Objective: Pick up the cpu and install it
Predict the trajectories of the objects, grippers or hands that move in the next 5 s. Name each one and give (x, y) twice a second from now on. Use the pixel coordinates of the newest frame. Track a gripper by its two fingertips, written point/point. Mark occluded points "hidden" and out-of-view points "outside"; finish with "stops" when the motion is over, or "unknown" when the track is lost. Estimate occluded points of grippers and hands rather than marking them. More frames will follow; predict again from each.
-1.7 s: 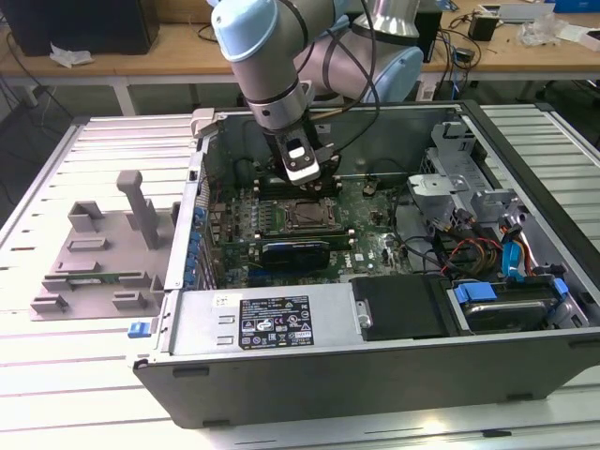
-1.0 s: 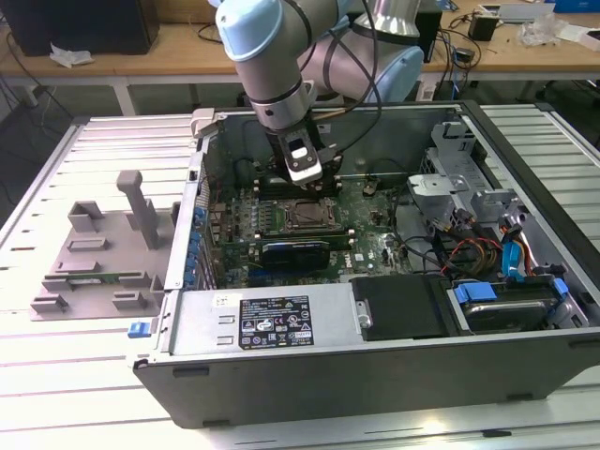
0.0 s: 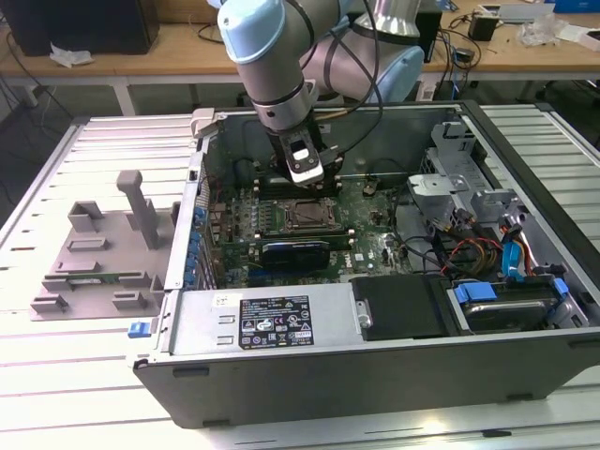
gripper: (318, 195)/(317, 195) (318, 193)/(318, 193) (319, 186)/(318, 186) (320, 175)/(319, 175) (320, 184)/(320, 184) (321, 190)/(320, 190) (321, 195)/(321, 195) (321, 197)/(320, 197) (311, 199)/(311, 199) (300, 201)/(300, 201) (292, 201)/(291, 201)

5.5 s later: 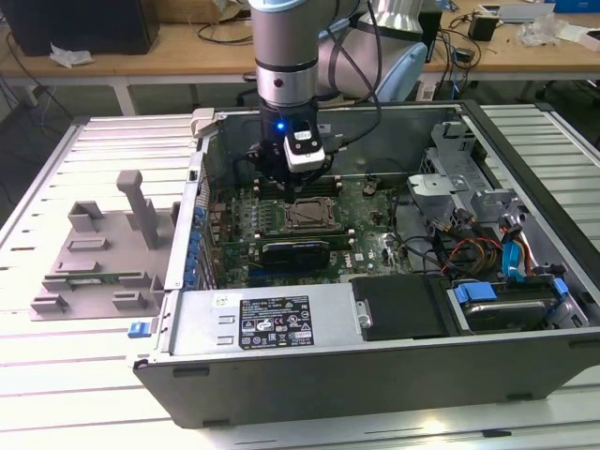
gripper: (292, 201)/(291, 201) (298, 201)/(297, 201) (304, 202)/(303, 202) (310, 202)/(310, 202) (311, 202)/(311, 202) (311, 202)/(311, 202) (311, 202)/(311, 202) (311, 199)/(311, 199) (312, 199)/(311, 199) (313, 213)/(313, 213) (311, 219)/(310, 219)

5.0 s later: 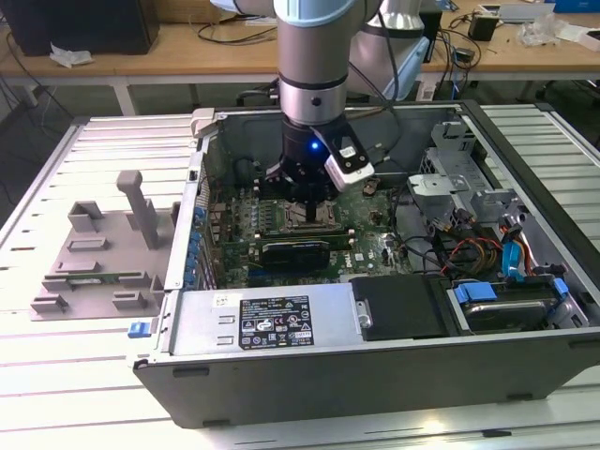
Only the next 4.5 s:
gripper: (311, 219)/(310, 219) (307, 221)/(306, 221) (303, 225)/(303, 225) (299, 228)/(299, 228) (296, 229)/(296, 229) (292, 228)/(292, 228) (290, 228)/(289, 228) stops

